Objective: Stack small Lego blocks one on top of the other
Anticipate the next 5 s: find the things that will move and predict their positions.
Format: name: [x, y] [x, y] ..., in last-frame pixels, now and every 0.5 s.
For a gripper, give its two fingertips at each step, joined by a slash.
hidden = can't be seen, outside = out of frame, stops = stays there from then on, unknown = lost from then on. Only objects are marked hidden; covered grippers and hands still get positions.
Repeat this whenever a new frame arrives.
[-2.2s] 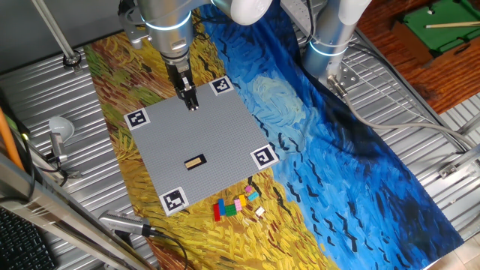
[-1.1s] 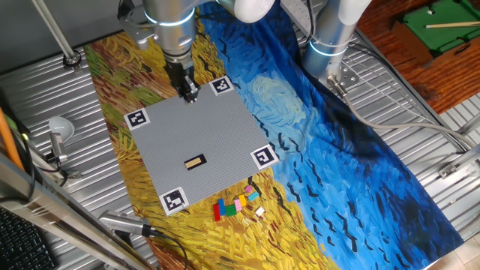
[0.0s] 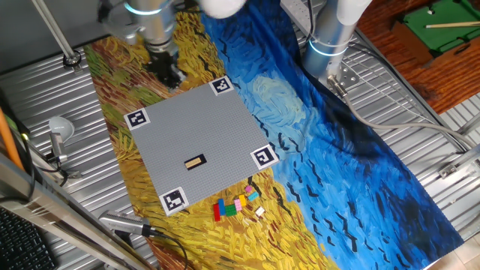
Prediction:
gripper: [172, 91]/[172, 91] [173, 92]/[173, 92] [173, 92]/[173, 92] [177, 104]/[177, 104] [187, 125]/[187, 125] [187, 126]/[187, 126] [202, 144]/[202, 144] [207, 152]/[207, 152] [207, 151]/[207, 151] [207, 153]/[207, 153] [213, 169]/[213, 169]

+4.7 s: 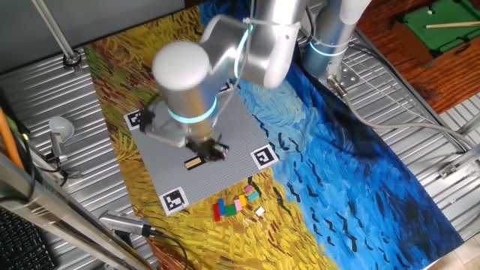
gripper: [210, 159]/[210, 159] [214, 170]/[214, 170] [214, 172]/[214, 172] [218, 179]/[217, 179] [228, 200]/[215, 196] [227, 206]/[215, 201] [227, 206]/[214, 202] [221, 211]/[209, 206] [220, 215]/[208, 210] [222, 221]/[210, 216] [223, 220]/[211, 215]

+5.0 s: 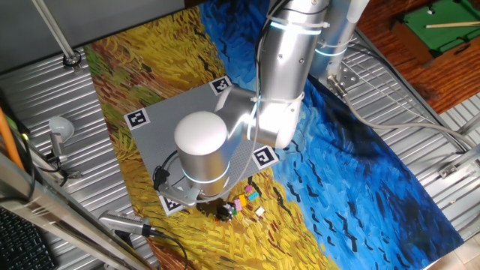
red Lego brick: [217, 212] [217, 213] [217, 213] [213, 209] [207, 195] [203, 181] [204, 182] [196, 168] [193, 164] stops
gripper: [223, 220]/[211, 215] [224, 220]/[212, 215] [222, 219]/[214, 216] [218, 218]/[214, 217] [209, 204]/[205, 202] [206, 186]/[202, 185] [206, 187]/[202, 186] [197, 173]/[194, 171] [196, 169]/[192, 167] [195, 168]/[192, 166] [190, 166]/[188, 163]

